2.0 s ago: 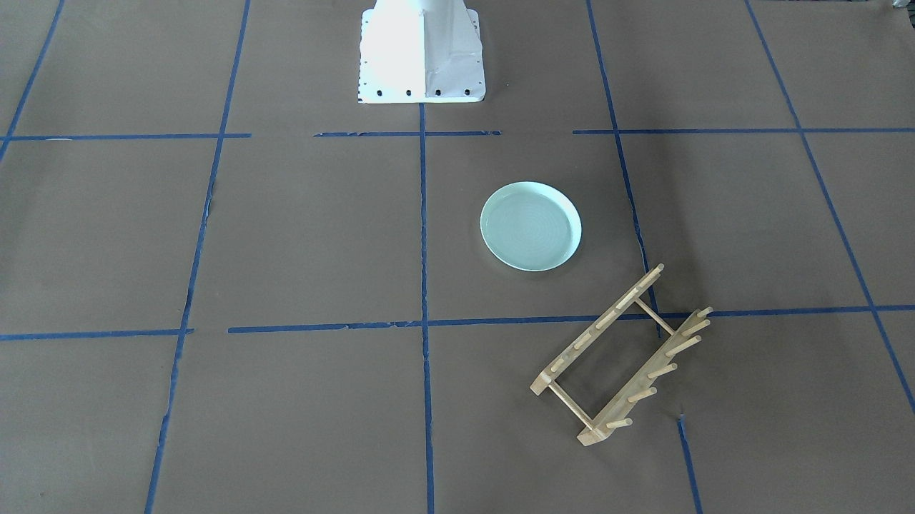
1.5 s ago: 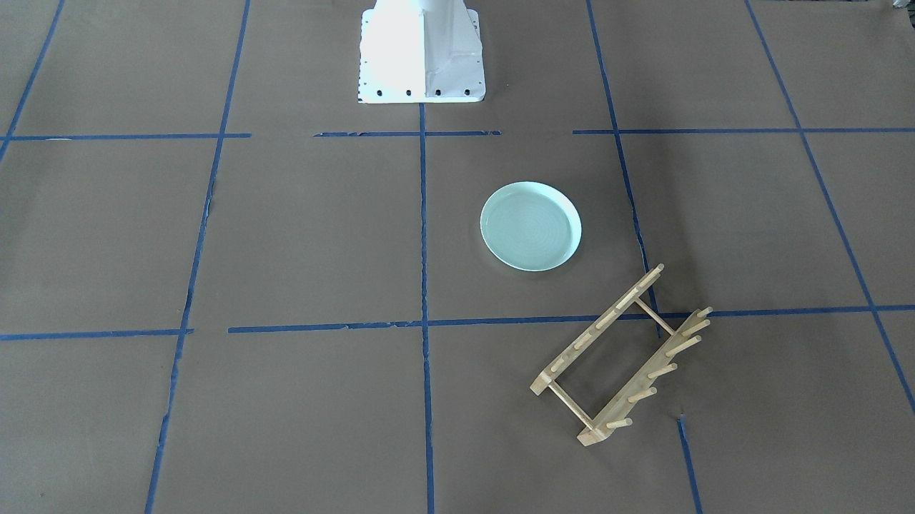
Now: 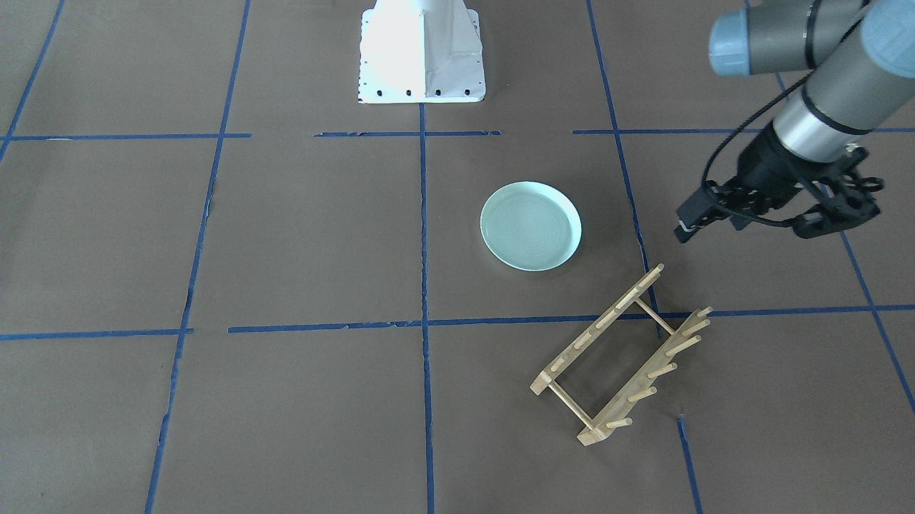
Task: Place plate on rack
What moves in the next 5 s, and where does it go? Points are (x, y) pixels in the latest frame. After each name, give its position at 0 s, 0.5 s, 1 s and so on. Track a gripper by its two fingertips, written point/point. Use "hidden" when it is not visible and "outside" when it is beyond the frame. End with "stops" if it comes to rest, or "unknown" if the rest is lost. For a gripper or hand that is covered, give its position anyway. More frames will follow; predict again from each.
pale mint round plate: (530, 226) (530, 226) (530, 226) (530, 226) (530, 226) (530, 226) (535, 226) (526, 231) (500, 238) (480, 246) (535, 248)
robot's left gripper: (736, 227)/(684, 238) (588, 214)/(537, 239) (532, 230)/(489, 259) (514, 237)/(479, 259) (506, 243)/(483, 256) (506, 245)/(488, 255) (508, 247)/(494, 256) (492, 245)/(491, 246) (460, 231)/(458, 231) (441, 232)/(439, 232) (525, 217)/(524, 216)

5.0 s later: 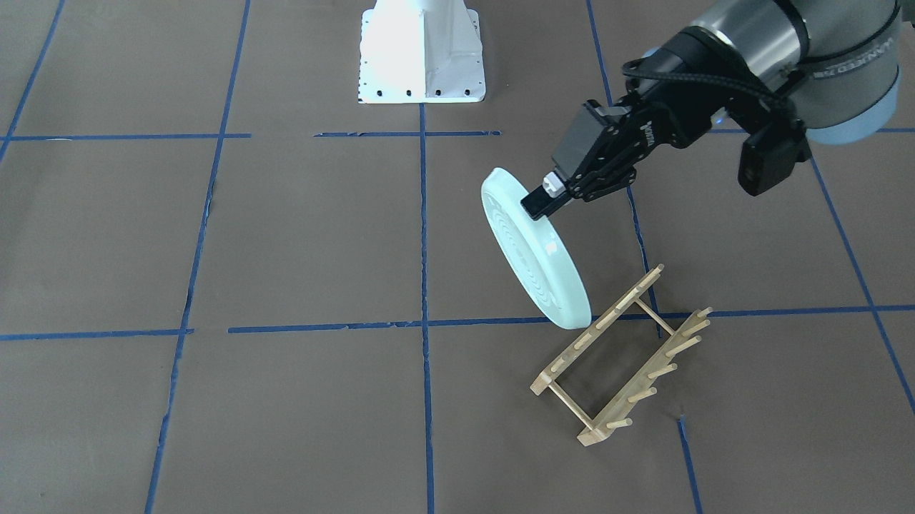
pale mint round plate: (536, 248) (578, 289) (621, 330) (647, 360) (635, 364) (624, 369) (618, 373) (611, 376) stops
robot's left gripper: (528, 217)/(527, 217) (624, 297)/(624, 296) (666, 335)/(666, 334) (666, 347)/(666, 347) (647, 351)/(647, 351) (632, 356)/(632, 356) (627, 356)/(626, 357) (634, 338)/(620, 343) (691, 296)/(656, 310) (831, 256)/(777, 262) outside

